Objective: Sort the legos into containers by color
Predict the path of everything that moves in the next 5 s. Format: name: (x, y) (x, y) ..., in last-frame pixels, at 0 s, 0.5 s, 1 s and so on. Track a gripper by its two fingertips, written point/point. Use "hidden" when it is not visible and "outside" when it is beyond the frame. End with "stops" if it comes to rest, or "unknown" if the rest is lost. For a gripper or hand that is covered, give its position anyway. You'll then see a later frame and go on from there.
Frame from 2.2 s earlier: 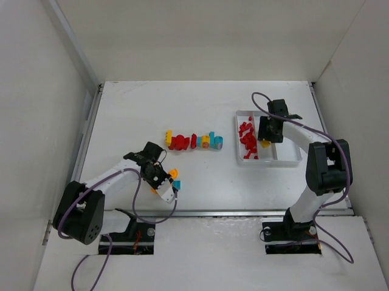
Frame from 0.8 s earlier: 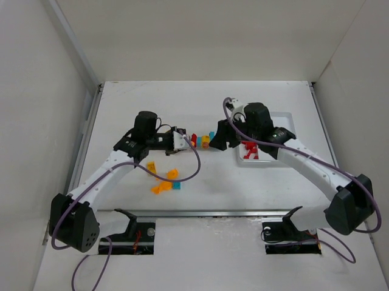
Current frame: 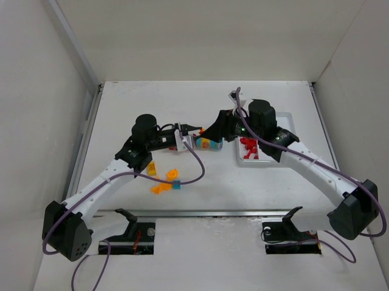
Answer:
small orange lego stud: (202, 131) hidden hidden hidden hidden hidden (267, 138) (267, 138) hidden hidden hidden
robot's left gripper: (203, 129)/(203, 134) (205, 130)/(205, 135) (203, 125)/(206, 137) (193, 121)/(203, 145) (178, 126)/(192, 148) (175, 127)/(189, 148) (175, 127)/(189, 148) (177, 137)/(183, 160) (168, 163)/(162, 183) (158, 162)/(151, 183) (156, 162)/(149, 177)
robot's right gripper: (201, 134)/(209, 132) (200, 132)/(205, 131) (201, 131)/(203, 130) (243, 121)/(246, 121) (267, 134)/(270, 134) (265, 134)/(269, 133) (262, 133)/(270, 132) (264, 120)/(274, 122) (235, 131)/(249, 129) (221, 142)/(236, 137) (219, 141)/(233, 136)

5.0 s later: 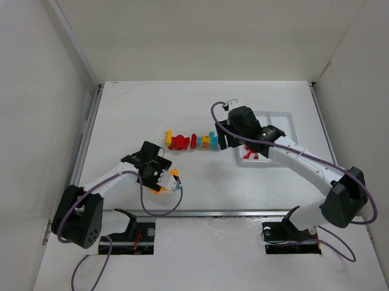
yellow lego brick: hidden hidden hidden (244, 127) (262, 131) (269, 140) (270, 151) hidden hidden (270, 154) (270, 154)
robot's left gripper: (156, 162)/(149, 177) (155, 167)/(152, 172) (173, 136)/(173, 142) (233, 125)/(233, 131) (268, 126)/(269, 132) (271, 128)/(274, 149) (252, 120)/(257, 141) (167, 117)/(183, 135) (108, 138)/(133, 136) (103, 147)/(127, 142) (101, 147)/(125, 142)
robot's right gripper: (219, 141)/(233, 136) (218, 143)/(232, 138) (229, 127)/(245, 125) (279, 102)/(296, 110) (282, 111)/(301, 119) (285, 113)/(305, 119) (279, 114)/(300, 117) (230, 141)/(248, 136) (183, 190)/(189, 174) (176, 189)/(180, 178) (177, 186)/(180, 180)

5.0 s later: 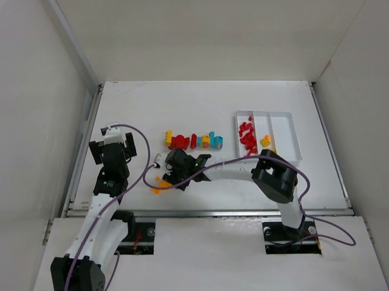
round orange lego piece: hidden hidden (173, 174) (173, 174) (173, 174) (173, 174) (179, 169) (203, 147) (228, 130) (252, 127) (263, 126)
robot's left gripper: (100, 147)/(125, 142) (111, 143)/(135, 142) (121, 139)/(144, 145) (120, 139)/(144, 145) (114, 141)/(138, 146) stops
robot's right gripper: (176, 186)/(179, 180) (242, 114)/(249, 114) (288, 140)/(294, 142) (266, 136)/(286, 140) (185, 155)/(192, 152) (172, 168)/(177, 165) (176, 170)/(178, 168) (182, 170)/(182, 170) (254, 119)/(254, 119) (267, 127)/(274, 128) (215, 135)/(231, 129)

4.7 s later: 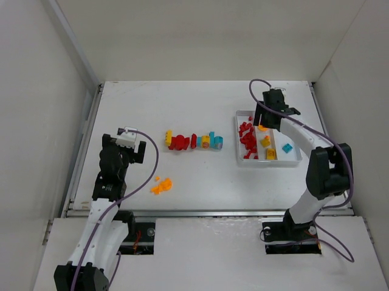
tiny orange lego stud: (157, 178) (157, 178) hidden hidden hidden hidden hidden hidden hidden (260, 138) (260, 138)
robot's left gripper: (115, 140)/(139, 145) (113, 141)/(137, 145) (100, 143)/(125, 144) (95, 145)/(120, 143) (95, 144)/(120, 142) (96, 145)/(120, 143) (116, 140)/(134, 147) (152, 161)/(152, 178) (164, 181)/(153, 195) (164, 184)/(152, 198) (160, 183)/(155, 190)
robot's right gripper: (259, 123)/(275, 125) (181, 167)/(192, 156) (164, 187)/(172, 174) (159, 186)/(167, 173) (154, 180)/(158, 174) (157, 177)/(159, 174) (167, 156)/(169, 154) (245, 124)/(248, 125) (263, 128)/(266, 128) (258, 124)/(273, 128) (258, 121)/(274, 124)

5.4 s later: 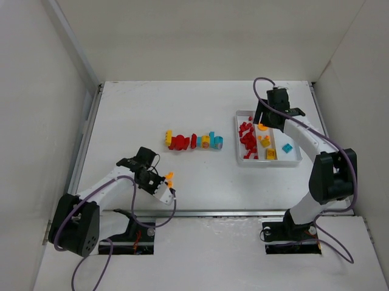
robot's left gripper: (158, 185)/(157, 186) (171, 149)/(170, 152) (239, 128)/(239, 130) (263, 130)/(263, 132) (255, 128)/(260, 148) (185, 124)/(185, 132) (127, 142)/(129, 142) (106, 146)/(116, 145) (104, 146)/(114, 146) (105, 147)/(115, 146) (115, 144)/(128, 146)
robot's right gripper: (258, 121)/(273, 124) (260, 115)/(277, 119) (276, 107)/(295, 114) (283, 116)/(302, 123) (285, 119)/(305, 125) (235, 137)/(253, 134) (177, 170)/(186, 156) (172, 181)/(176, 166) (169, 179)/(171, 169) (167, 175)/(167, 172) (181, 166)/(182, 165)

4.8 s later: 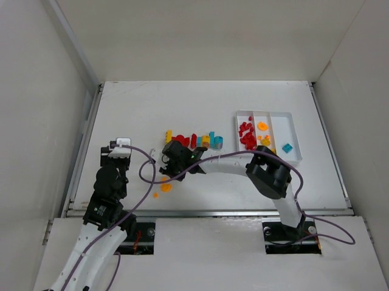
flat orange lego plate: hidden (206, 152) hidden hidden hidden hidden hidden hidden hidden (259, 140) (259, 140)
robot's left gripper: (109, 146)/(119, 146) (140, 142)/(153, 154) (155, 154)/(161, 170) (156, 162)/(161, 178) (156, 162)/(161, 178) (156, 161)/(162, 177) (157, 160)/(162, 176) (163, 169)/(164, 187) (165, 174)/(161, 190) (166, 176)/(160, 190) (165, 177)/(158, 189)
robot's right gripper: (172, 177)/(173, 174) (228, 128)/(228, 128) (228, 141)/(236, 139) (203, 158)/(214, 154) (205, 158)/(217, 157) (206, 154)/(214, 153) (209, 152)/(210, 152) (232, 136)/(233, 135) (256, 132)/(258, 132) (255, 133)/(266, 134) (255, 128)/(268, 129)

